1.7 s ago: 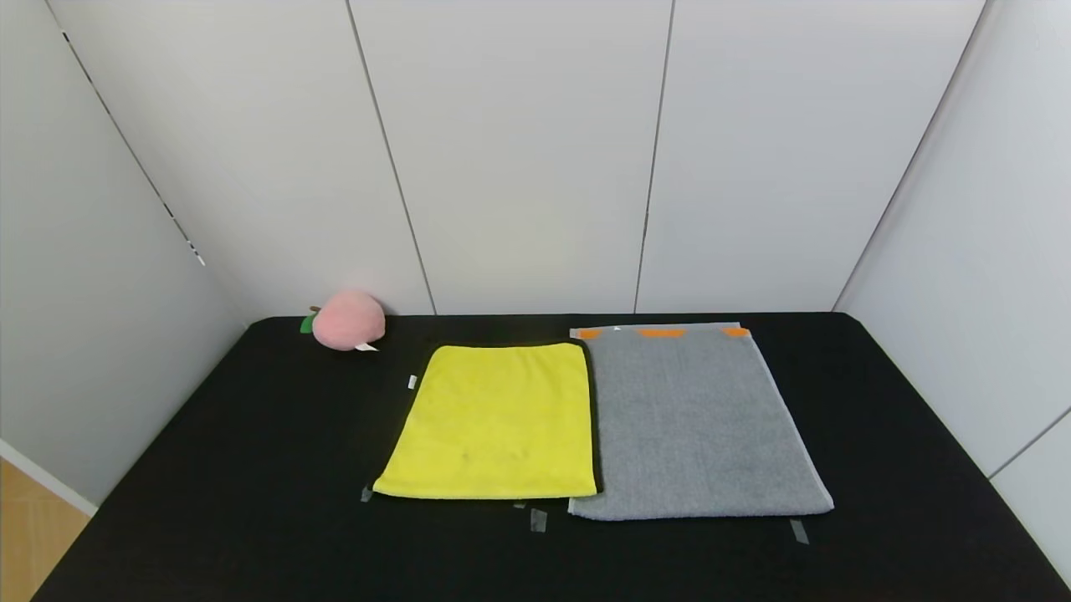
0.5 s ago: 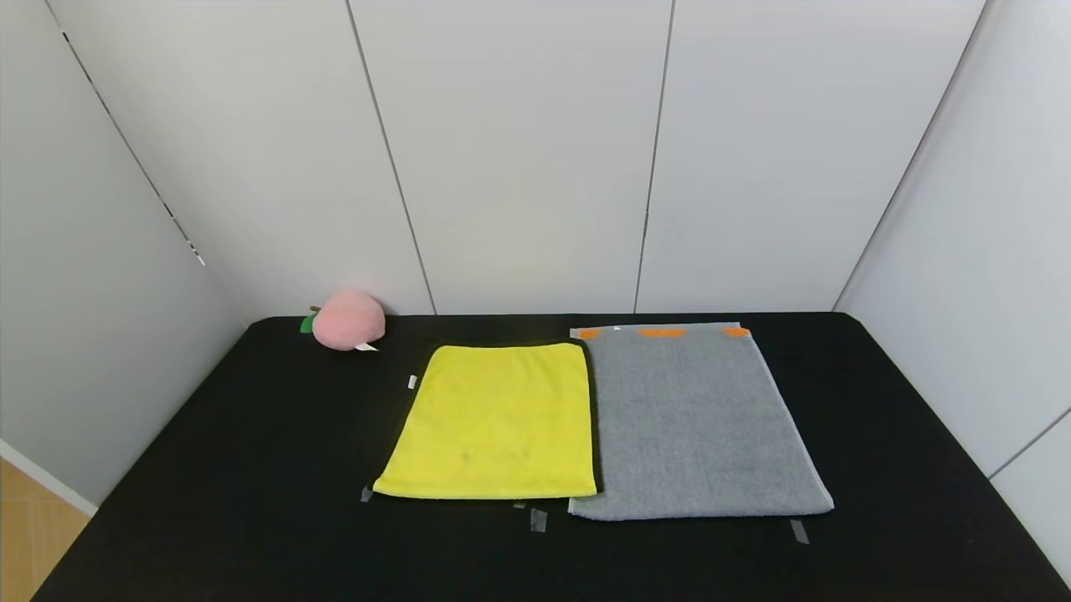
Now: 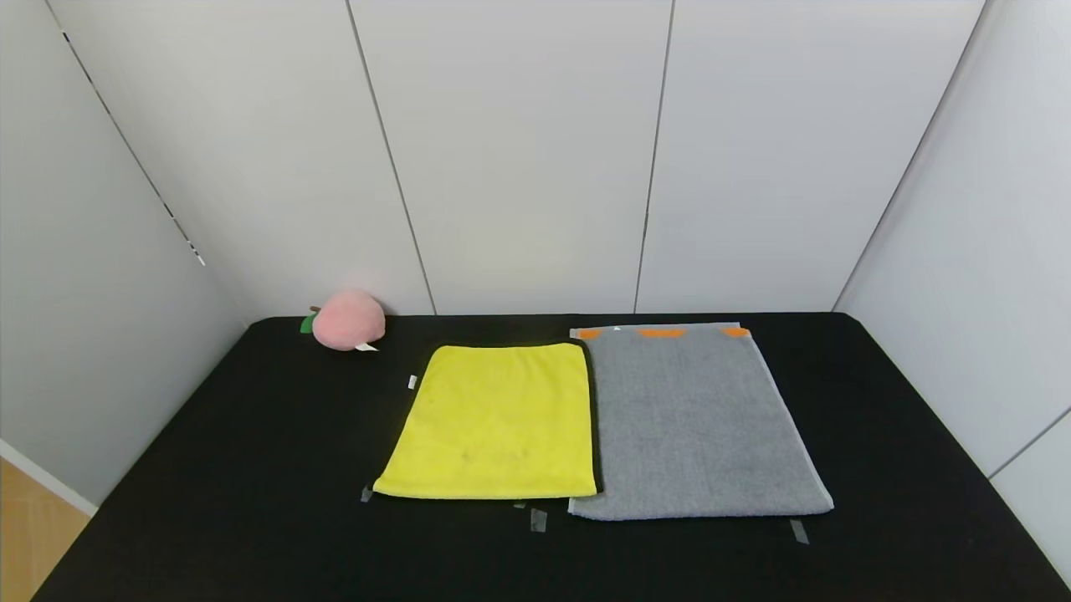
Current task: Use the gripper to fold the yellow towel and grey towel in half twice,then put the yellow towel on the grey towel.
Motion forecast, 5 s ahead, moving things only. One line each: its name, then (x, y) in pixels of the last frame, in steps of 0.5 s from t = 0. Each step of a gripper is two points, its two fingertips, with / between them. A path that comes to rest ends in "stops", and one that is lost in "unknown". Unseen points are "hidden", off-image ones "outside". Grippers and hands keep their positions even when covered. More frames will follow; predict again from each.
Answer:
robot's left gripper: outside outside outside outside/(36, 281) (118, 282)/(228, 300) (226, 305)/(315, 324) (280, 345)/(358, 364) (305, 363)/(376, 378) (342, 399)/(403, 412) (345, 433)/(404, 443) (354, 467)/(411, 477)
robot's right gripper: outside outside outside outside (826, 331)/(904, 300) (698, 352)/(770, 328) (638, 386)/(705, 369) (614, 408)/(678, 396) (588, 432)/(648, 427) (589, 444)/(648, 440) (589, 448)/(647, 443)

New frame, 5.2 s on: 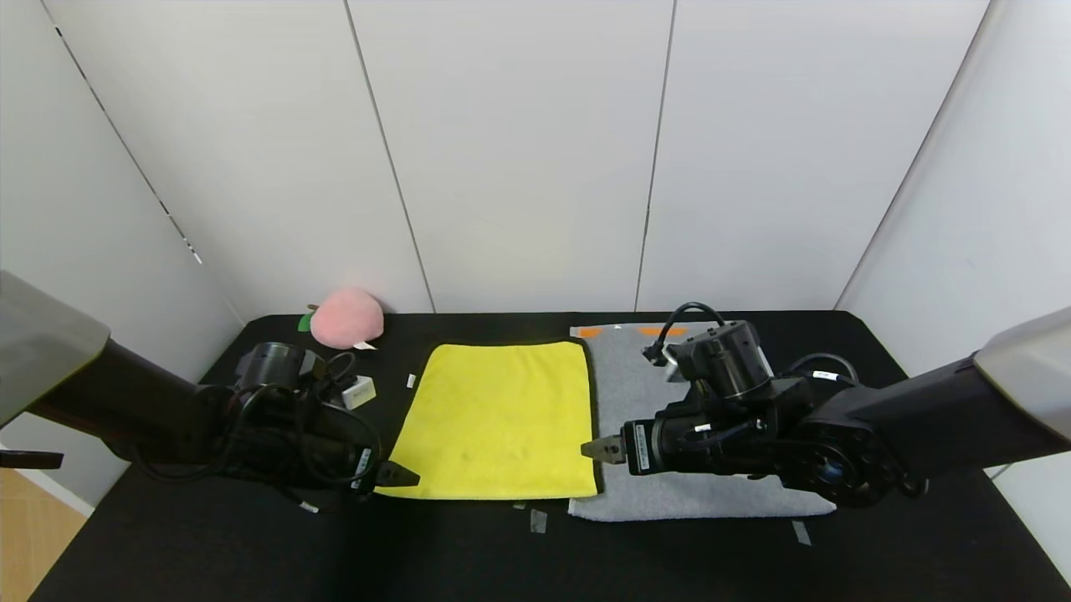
robot's left gripper: (357, 470)/(413, 480) (366, 476)/(420, 485) (378, 481)/(430, 491) (383, 484)/(435, 495) (398, 491)/(420, 495) (408, 494)/(411, 495) (409, 490)/(412, 490) stops
robot's right gripper: (589, 448)/(648, 443) (589, 446)/(648, 442) (589, 444)/(648, 440) (591, 442)/(649, 439) (590, 441)/(649, 439) (591, 442)/(649, 440) (584, 444)/(642, 442) (569, 442)/(631, 440) (549, 465)/(614, 458) (546, 473)/(611, 465) (536, 486)/(602, 475)

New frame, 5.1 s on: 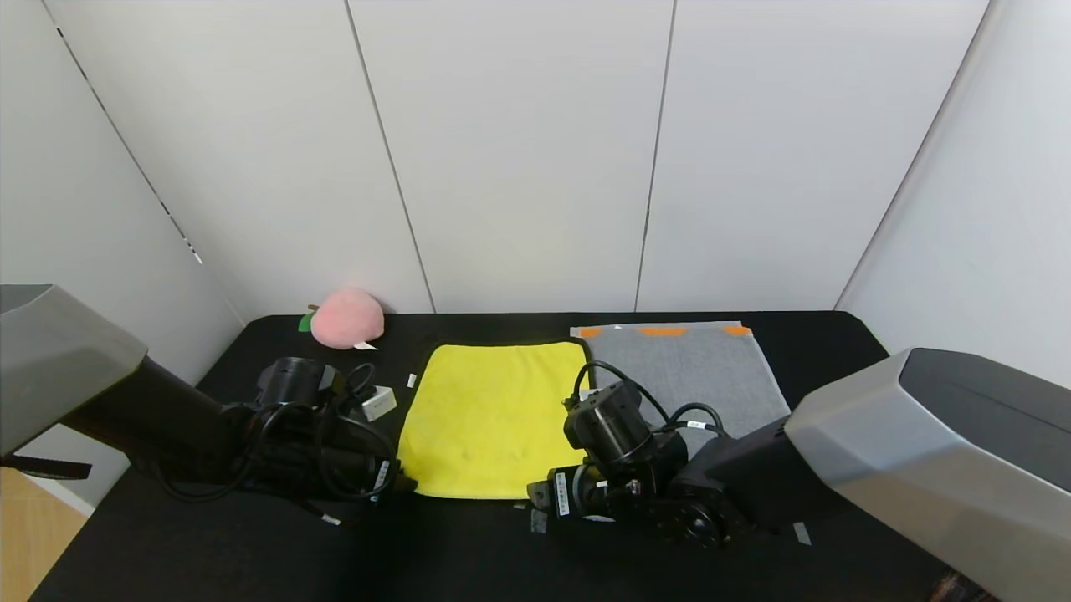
yellow towel: (497, 423) (497, 423) (495, 421) (490, 422) (486, 423) (477, 428) (471, 434) (465, 438) (466, 442) (472, 446) (475, 448)
robot's left gripper: (408, 485)/(411, 486) (408, 486)/(411, 486) (409, 487)/(411, 487) (404, 489)/(407, 490) (391, 481)/(394, 482) (374, 474)/(377, 475) (365, 472)/(368, 474) (351, 473)/(354, 474) (351, 474)/(354, 475) (365, 459)/(369, 461) (380, 456)/(383, 457)
robot's right gripper: (536, 487)/(602, 477) (556, 485)/(585, 481) (568, 484)/(573, 483) (569, 481)/(573, 481) (565, 470)/(570, 470) (558, 467)/(564, 466) (556, 458)/(562, 457) (558, 447)/(564, 446) (561, 445)/(566, 444) (557, 451)/(562, 450) (560, 439)/(565, 438)

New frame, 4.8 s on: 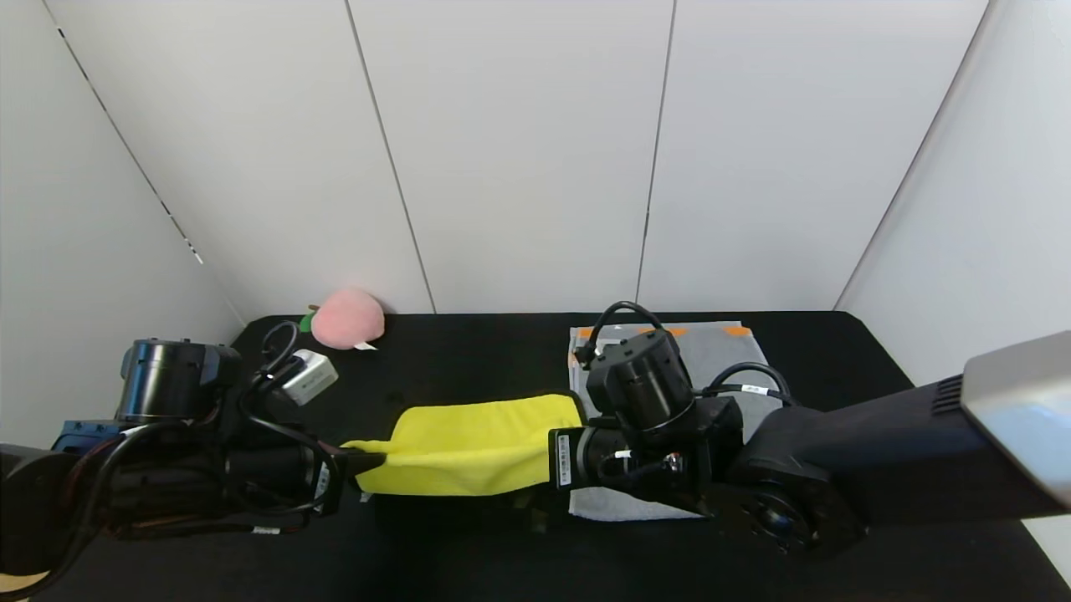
robot's left gripper: (375, 456)/(378, 458) (388, 444)/(392, 445) (399, 440)/(402, 441) (407, 427)/(410, 428) (405, 423)/(422, 428) (394, 419)/(432, 430) stops
robot's right gripper: (560, 445)/(565, 445) (562, 432)/(566, 432) (561, 424)/(566, 423) (560, 415)/(564, 414) (547, 411)/(572, 410) (536, 411)/(585, 409) (534, 414)/(592, 412) (539, 419)/(599, 417) (539, 430)/(600, 428) (536, 440)/(598, 437) (536, 445)/(598, 442)

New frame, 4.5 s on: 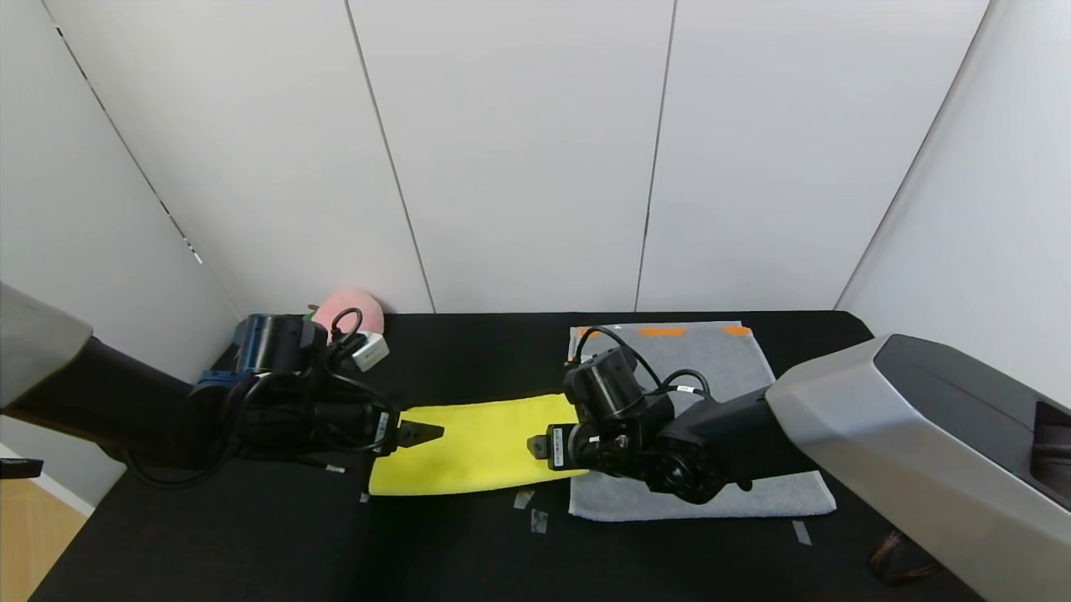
yellow towel: (482, 447) (482, 447) (482, 447) (485, 444) (502, 432) (516, 423) (518, 422) (521, 422) (517, 423) (510, 427) (507, 433)
robot's right gripper: (536, 441)/(598, 438) (536, 445)/(598, 442) (551, 448)/(585, 446) (566, 447)/(571, 447) (574, 423)/(579, 423) (604, 384)/(609, 384) (619, 370)/(624, 371) (593, 381)/(598, 381) (552, 400)/(557, 400) (521, 423)/(526, 423) (493, 450)/(499, 449)

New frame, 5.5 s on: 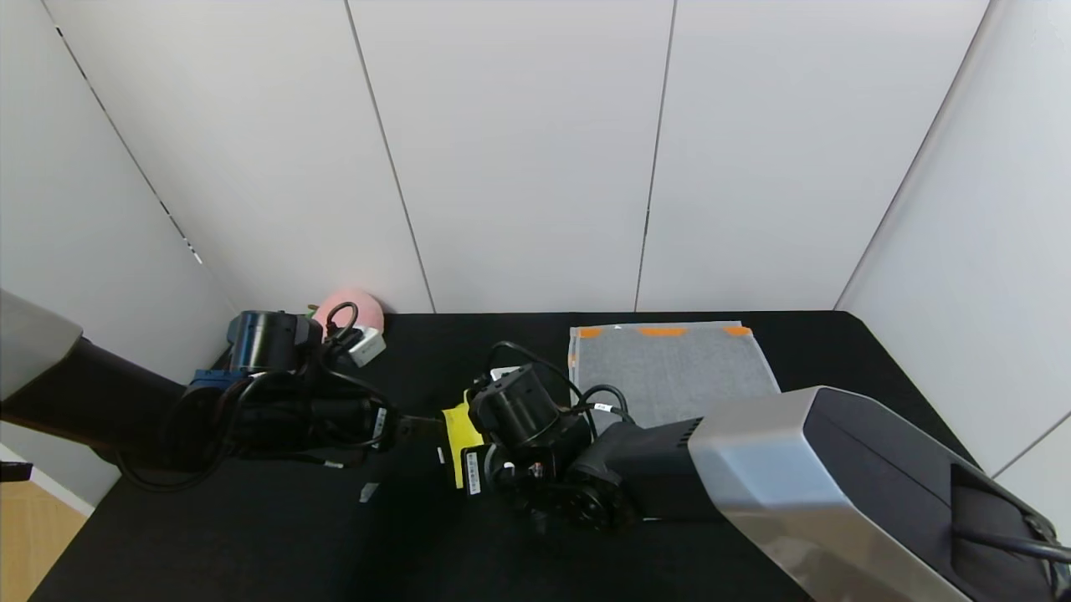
robot's right gripper: (485, 457)/(490, 456) (461, 451)/(501, 442) (448, 417)/(508, 405) (485, 383)/(547, 377) (498, 398)/(559, 392) (483, 417)/(547, 409) (463, 424)/(530, 413) (428, 453)/(500, 434) (425, 472)/(495, 449) (415, 487)/(486, 461) (415, 480)/(486, 455)

